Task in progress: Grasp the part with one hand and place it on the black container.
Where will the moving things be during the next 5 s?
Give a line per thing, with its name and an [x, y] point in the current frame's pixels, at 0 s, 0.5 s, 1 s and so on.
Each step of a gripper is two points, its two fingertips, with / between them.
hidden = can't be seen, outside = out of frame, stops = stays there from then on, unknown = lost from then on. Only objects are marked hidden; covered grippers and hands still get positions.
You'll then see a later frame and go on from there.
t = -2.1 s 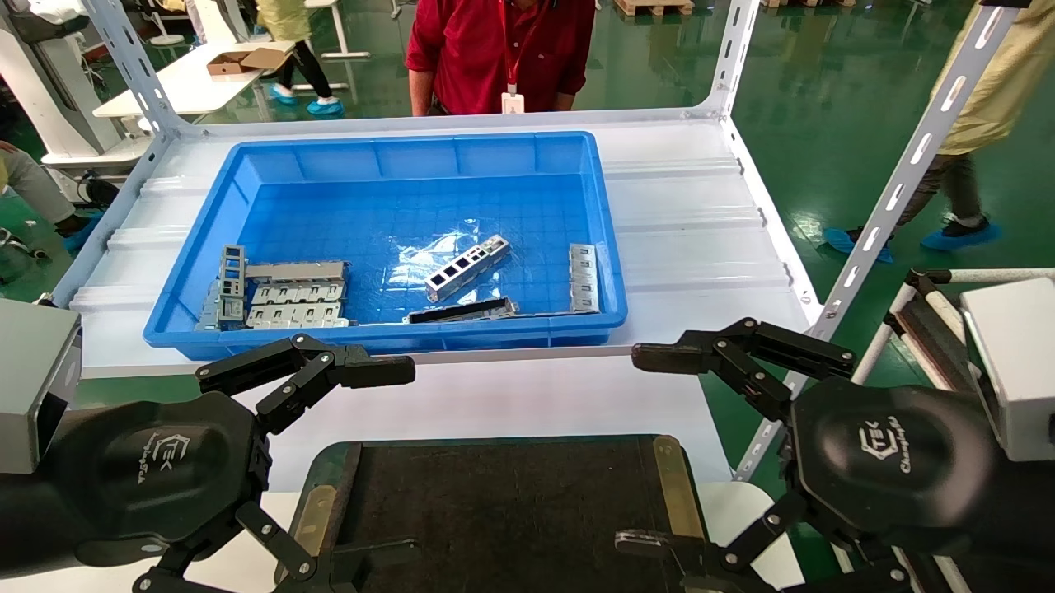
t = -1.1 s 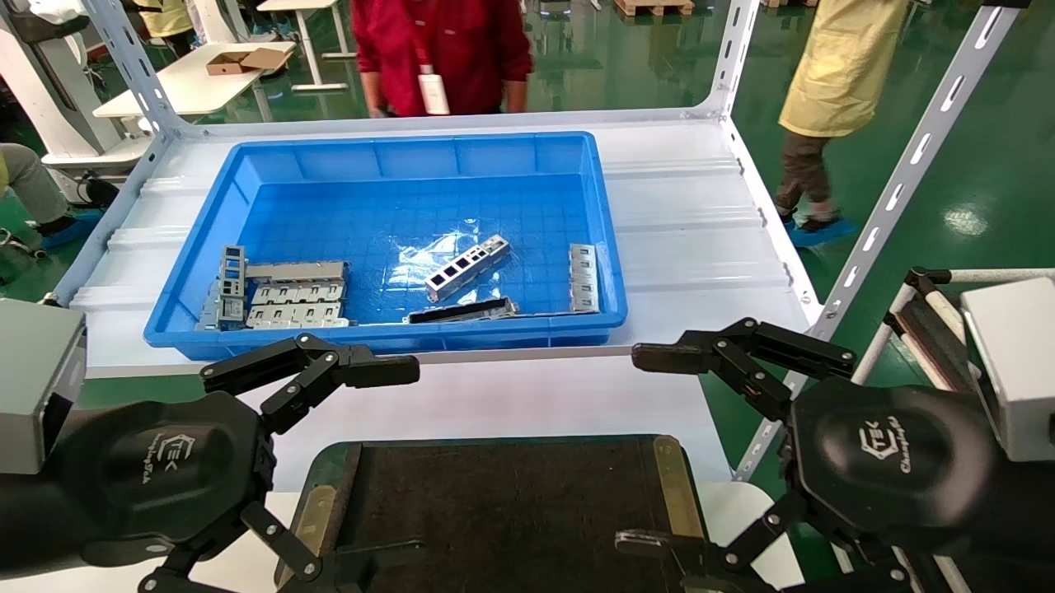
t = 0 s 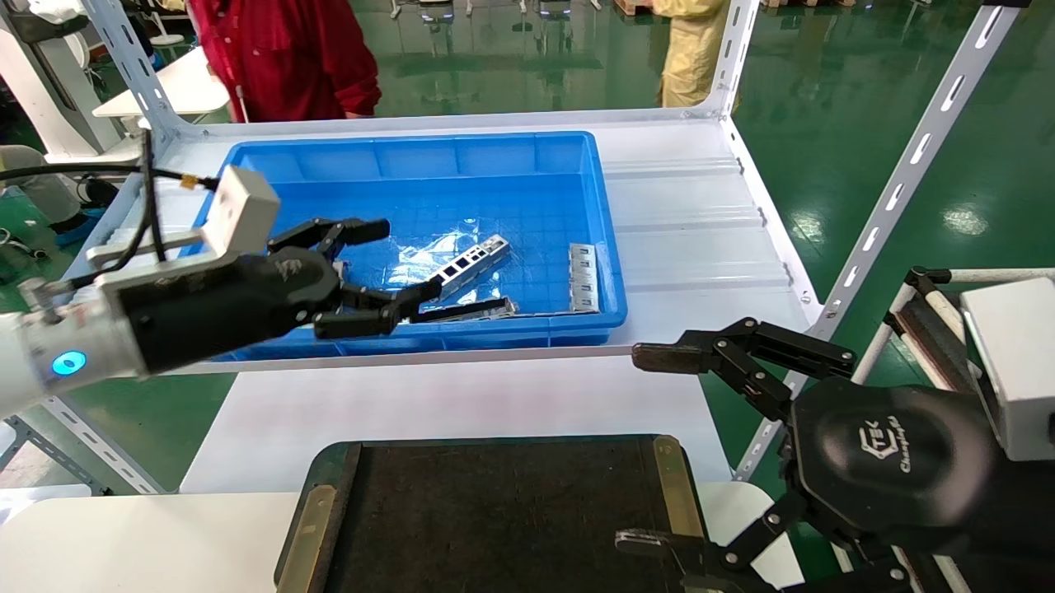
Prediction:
perforated silver metal bracket: [468, 267] [468, 267] [468, 267] [468, 267] [464, 264] [450, 255] [443, 248] [452, 246] [464, 205] [470, 244] [462, 389]
robot's left gripper: [427, 283]/[387, 231] [422, 245]/[379, 205] [439, 252]/[397, 215] [465, 272]/[423, 236] [461, 271]/[419, 240] [443, 262]/[411, 242] [449, 266]/[435, 257] [451, 254]/[441, 247] [451, 209]/[441, 201] [452, 248]/[445, 237] [439, 402]/[434, 389]
robot's right gripper: [679, 520]/[682, 381] [679, 520]/[682, 381] [679, 520]/[682, 381] [679, 520]/[682, 381] [675, 514]/[678, 384] [662, 490]/[665, 400] [653, 458]/[655, 424] [652, 445]/[652, 436] stops

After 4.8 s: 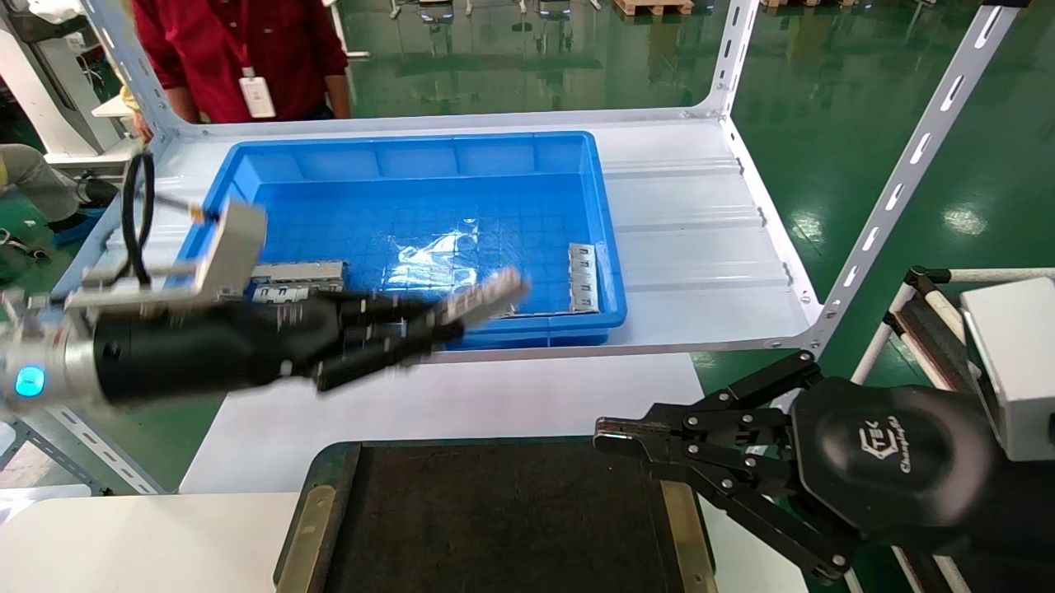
perforated silver metal bracket: [465, 313] [458, 502] [453, 495] [447, 488] [443, 486] [443, 491] [442, 496] stops
robot's left gripper: [442, 329]/[436, 316] [441, 492]/[435, 480] [451, 516]/[442, 511] [448, 486]/[438, 486] [441, 487]/[431, 489] [439, 499]/[429, 501] [439, 502]/[428, 504] [446, 498]/[426, 502] [453, 487]/[418, 490] [453, 483]/[411, 473] [447, 493]/[410, 465]
robot's right gripper: [652, 444]/[652, 437] [652, 444]/[652, 437] [652, 444]/[652, 437] [652, 444]/[652, 437] [652, 444]/[652, 437] [652, 444]/[652, 437] [652, 445]/[652, 436] [653, 462]/[655, 421] [663, 494]/[667, 397] [676, 515]/[679, 384] [679, 520]/[682, 381]

